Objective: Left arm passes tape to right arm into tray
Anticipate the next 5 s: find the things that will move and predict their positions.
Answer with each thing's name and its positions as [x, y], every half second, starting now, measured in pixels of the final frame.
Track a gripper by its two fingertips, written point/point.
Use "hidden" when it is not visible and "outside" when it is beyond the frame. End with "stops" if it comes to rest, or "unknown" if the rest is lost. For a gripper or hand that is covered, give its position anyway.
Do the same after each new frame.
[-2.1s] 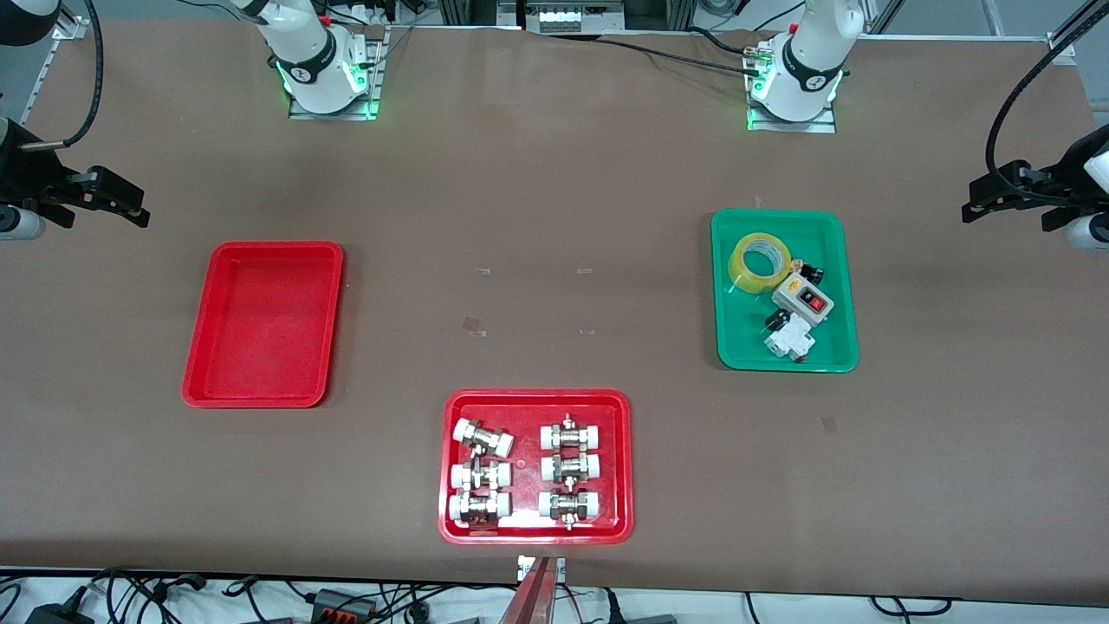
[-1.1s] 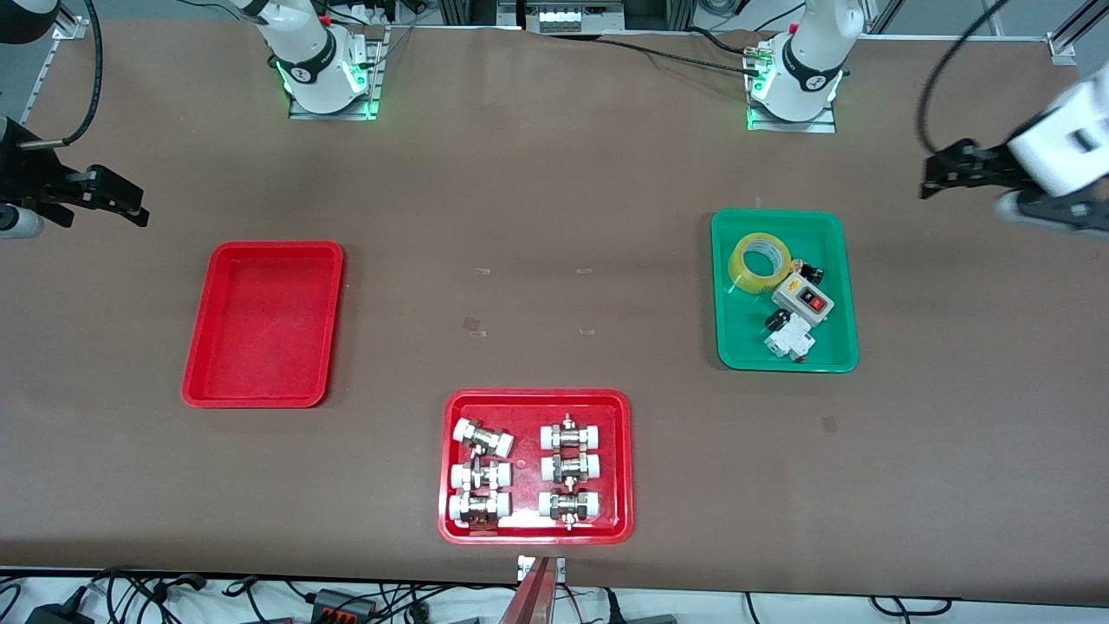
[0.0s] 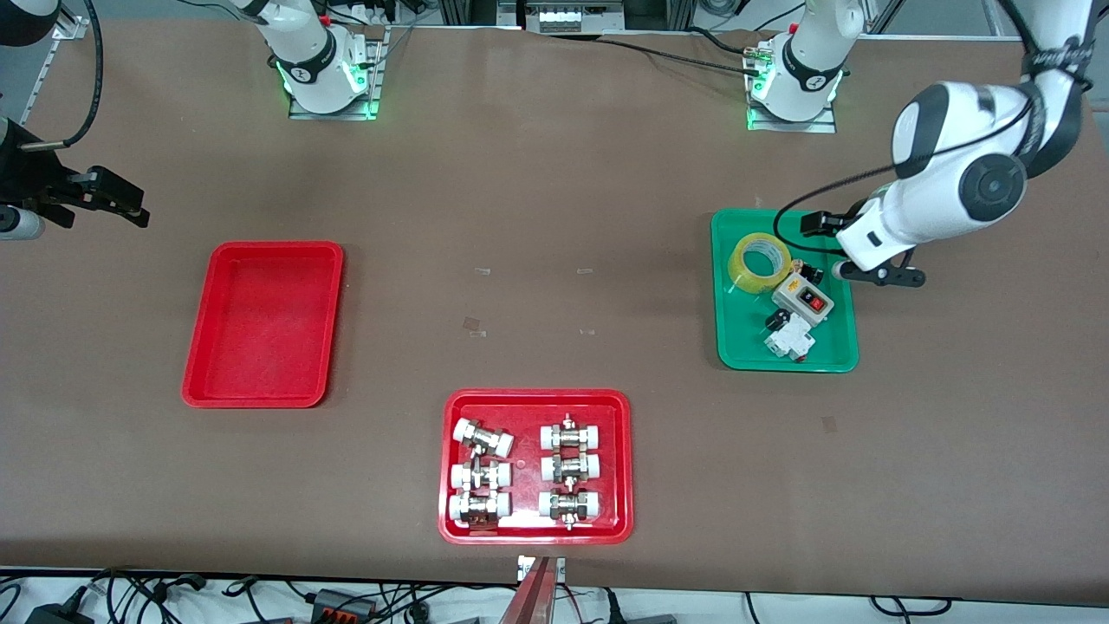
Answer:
yellow tape roll: [759, 262] [759, 262] [759, 262] [759, 262] [758, 260] [751, 248] [704, 226] [612, 163] [535, 164] [509, 176] [495, 178]
robot's left gripper: [806, 232]/[856, 238] [785, 253]/[827, 255] [774, 254]/[814, 255] [770, 253]/[803, 252] [772, 252]/[785, 251] [770, 245]/[780, 246] [727, 223]/[738, 223] [636, 162]/[647, 164] [561, 161]/[572, 162] [533, 170]/[544, 170] [517, 171]/[528, 171]
robot's right gripper: [73, 221]/[142, 221] [73, 221]/[142, 221] [73, 221]/[142, 221] [72, 221]/[141, 221] [78, 223]/[146, 223] [82, 217]/[150, 217] [109, 225]/[174, 222] [189, 248]/[247, 239] [289, 253]/[329, 238] [352, 241]/[384, 215] [428, 222]/[465, 190]

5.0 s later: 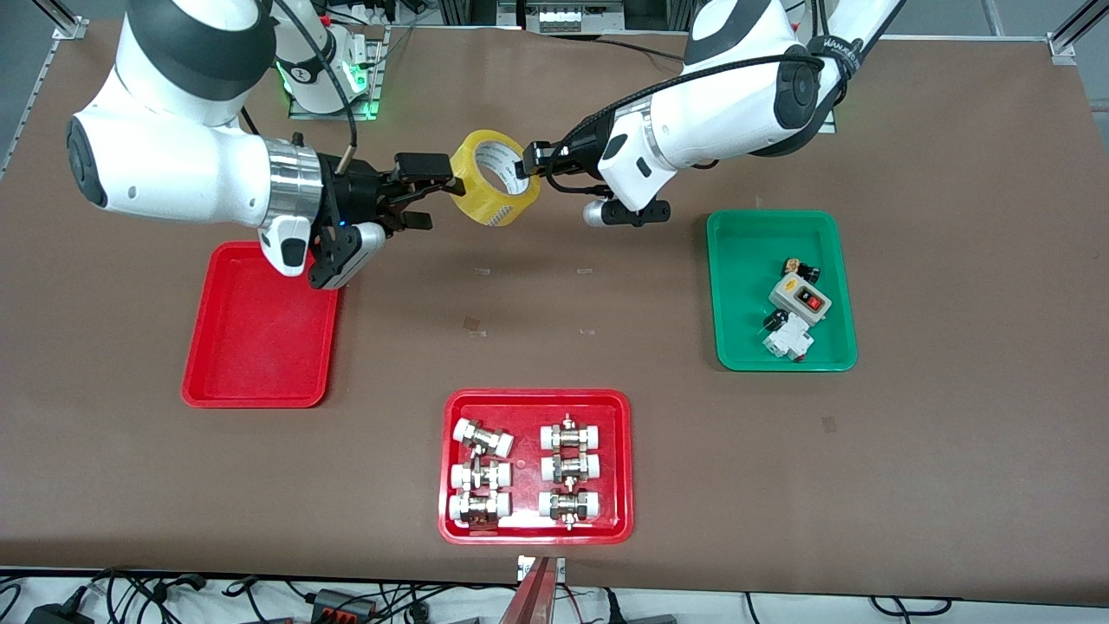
yellow tape roll: [494, 179] [493, 179] [492, 179] [491, 180] [490, 185] [486, 194] [456, 244] [383, 297] [299, 320] [268, 320] [273, 318]
robot's left gripper: [518, 171]/[529, 172] [517, 172]/[529, 172] [517, 172]/[528, 173] [515, 175]/[526, 175] [515, 175]/[526, 175] [519, 179]/[557, 180] [619, 201]/[671, 211] [726, 216]/[783, 231] [842, 229]/[905, 244] [919, 219]/[986, 232] [903, 203]/[974, 218]
robot's right gripper: [430, 221]/[467, 189] [440, 213]/[478, 179] [452, 206]/[490, 171] [466, 200]/[488, 180] [466, 200]/[488, 180] [464, 207]/[485, 189] [433, 259]/[453, 248] [357, 308]/[373, 308] [276, 331]/[288, 334] [244, 325]/[251, 325] [255, 326]/[262, 324]

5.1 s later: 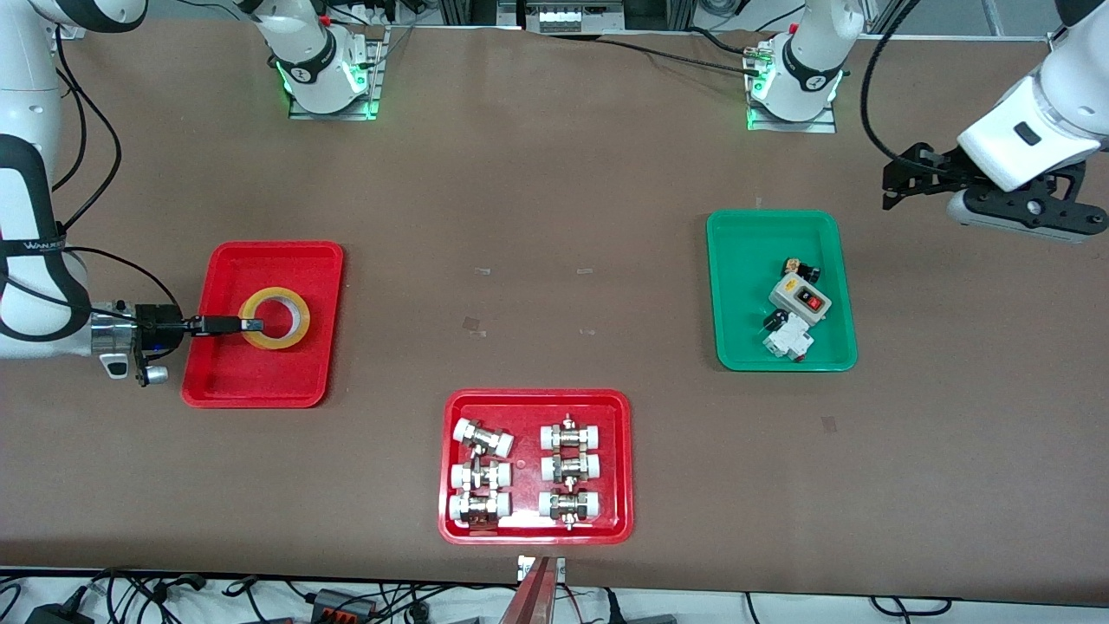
robot's left gripper: [888, 204]/[960, 218] [902, 208]/[974, 218] [921, 199]/[996, 208] [922, 210]/[995, 218] [920, 213]/[992, 222] [916, 213]/[989, 222] [909, 212]/[982, 221] [916, 209]/[991, 220] [913, 214]/[987, 225] [901, 213]/[975, 224] [904, 213]/[979, 224]
robot's right gripper: [255, 325]/[262, 324] [249, 326]/[259, 324] [242, 322]/[257, 317] [233, 330]/[258, 321] [216, 341]/[250, 327] [200, 346]/[241, 333] [145, 301]/[201, 301] [52, 281]/[121, 285] [26, 301]/[102, 306] [29, 277]/[104, 283] [55, 236]/[124, 241]

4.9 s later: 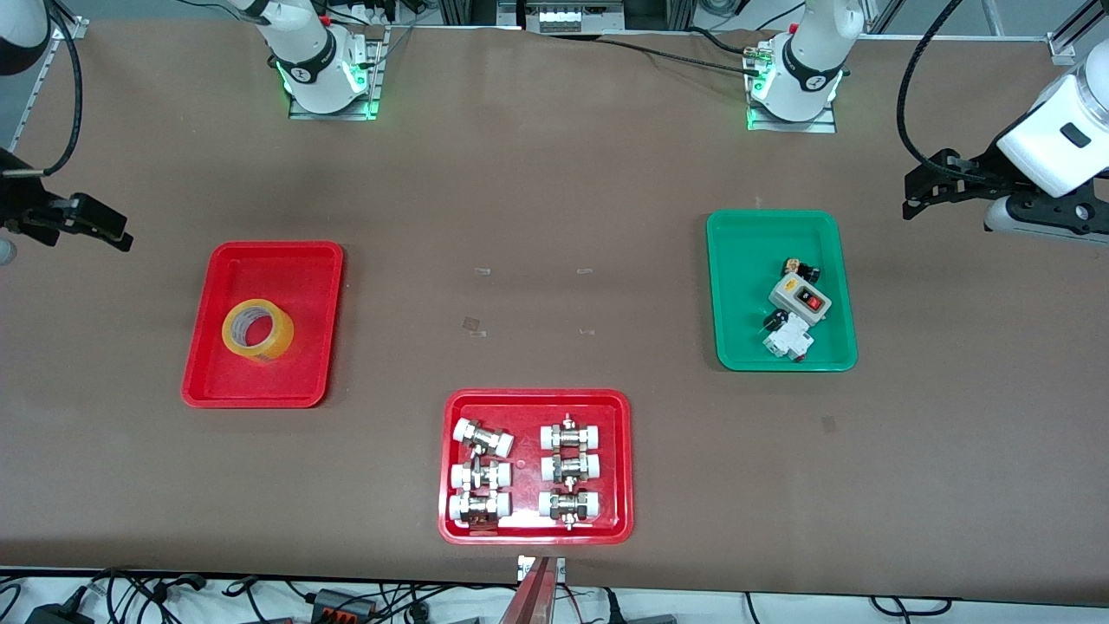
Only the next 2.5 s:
robot's right gripper: [57, 240]/[125, 245] [57, 230]/[126, 235] [69, 229]/[137, 234] stops

